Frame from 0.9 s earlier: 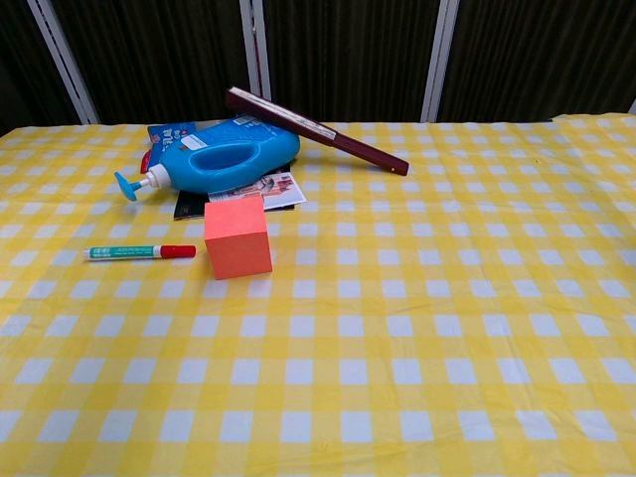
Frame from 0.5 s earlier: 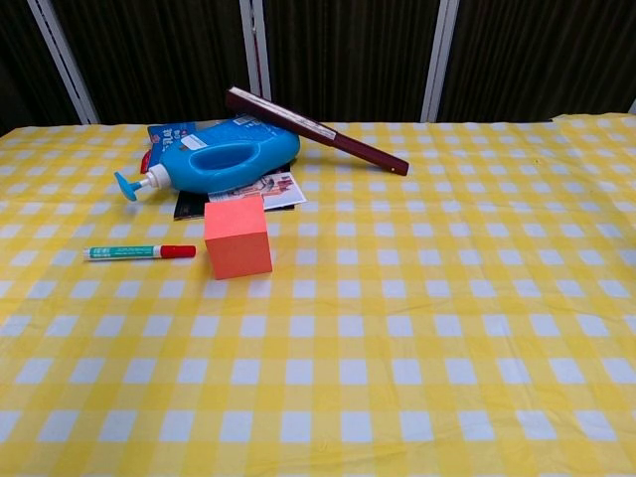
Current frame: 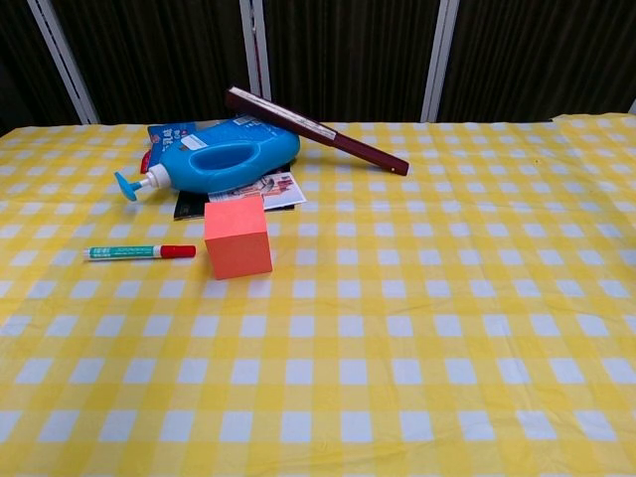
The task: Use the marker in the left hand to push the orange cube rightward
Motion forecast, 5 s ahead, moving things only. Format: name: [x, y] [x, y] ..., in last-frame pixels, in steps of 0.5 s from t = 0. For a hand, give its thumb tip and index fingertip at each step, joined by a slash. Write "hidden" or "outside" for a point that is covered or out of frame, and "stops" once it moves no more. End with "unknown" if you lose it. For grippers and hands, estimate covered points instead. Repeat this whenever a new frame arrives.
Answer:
green marker with red cap: [139, 252] [139, 252] [139, 252] [139, 252] [138, 256] [136, 250] [166, 246] [218, 252] [221, 254] [263, 258] [319, 268]
orange cube: [237, 236] [237, 236] [237, 236] [237, 236] [237, 236] [237, 236] [248, 238] [302, 248] [313, 249] [350, 249] [403, 253]
grey five-fingered robot hand: outside outside outside [102, 255]/[109, 236] [112, 262]/[116, 246] [110, 259]/[112, 242] [140, 255]/[142, 238] [194, 259]/[196, 243] [195, 261]/[198, 244] [232, 264]/[235, 247] [285, 275]/[289, 257]

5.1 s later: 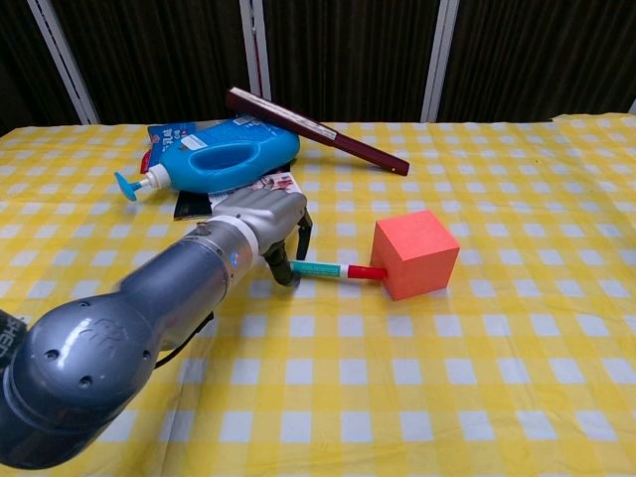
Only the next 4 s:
green marker with red cap: [331, 270] [315, 258] [337, 258] [383, 267] [383, 263] [262, 229] [156, 224] [136, 246] [139, 255]
orange cube: [414, 254] [416, 254] [425, 252] [468, 257] [485, 258] stops
grey five-fingered robot hand: [296, 277]/[300, 259] [284, 266]/[286, 249] [303, 267]/[305, 249] [346, 275]/[349, 257] [347, 272]/[349, 253] [230, 238]/[233, 220] [126, 233]/[129, 215] [92, 247]/[107, 208] outside

